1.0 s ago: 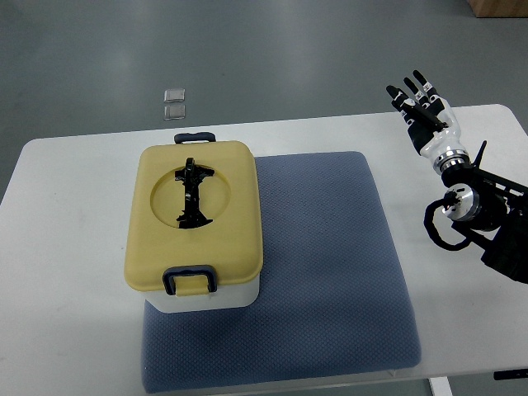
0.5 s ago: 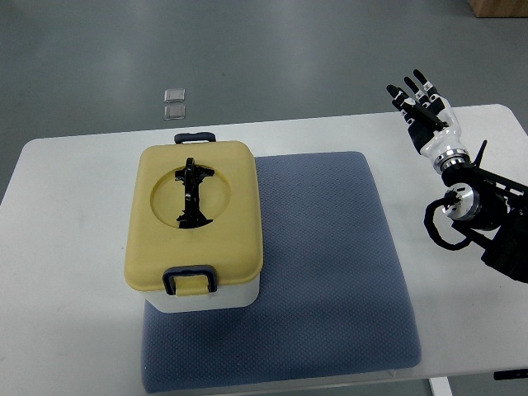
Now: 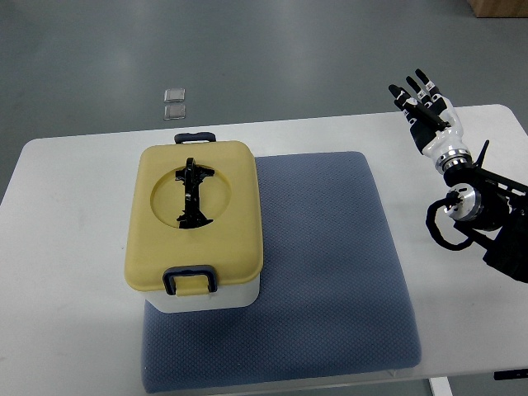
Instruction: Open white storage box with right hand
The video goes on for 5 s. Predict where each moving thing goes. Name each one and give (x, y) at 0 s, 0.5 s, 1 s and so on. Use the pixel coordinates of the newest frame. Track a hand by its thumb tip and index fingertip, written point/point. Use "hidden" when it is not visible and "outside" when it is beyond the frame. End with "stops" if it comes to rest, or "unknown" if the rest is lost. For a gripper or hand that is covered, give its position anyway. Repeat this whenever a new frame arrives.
yellow lid with black handle: (194, 215) (194, 215) (194, 215) (194, 215) (194, 215) (194, 215) (194, 215) (195, 214) (201, 190) (210, 133) (259, 150)
white and black robot hand: (406, 105)/(392, 87) (408, 94)/(394, 78) (372, 67)/(389, 57) (278, 89)/(267, 37) (222, 148)/(144, 110) (219, 196)/(138, 187) (208, 201)/(161, 203) (202, 195)/(181, 204) (211, 165)/(191, 174) (232, 94)/(210, 100) (280, 116)/(259, 122)

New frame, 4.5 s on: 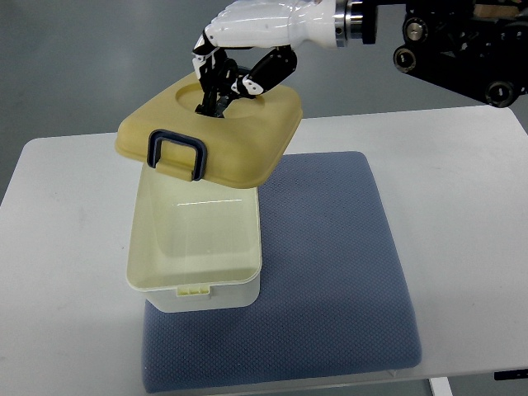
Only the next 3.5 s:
yellow lid with black handle: (211, 129) (263, 151) (314, 174) (324, 196) (320, 213) (322, 218) stops
white and black robot hand: (233, 88)/(211, 95) (284, 119)/(263, 124) (334, 149)/(314, 153) (343, 176)/(323, 180) (334, 204)/(305, 181) (335, 182)/(310, 122) (363, 124)/(354, 66) (420, 83)/(406, 53)

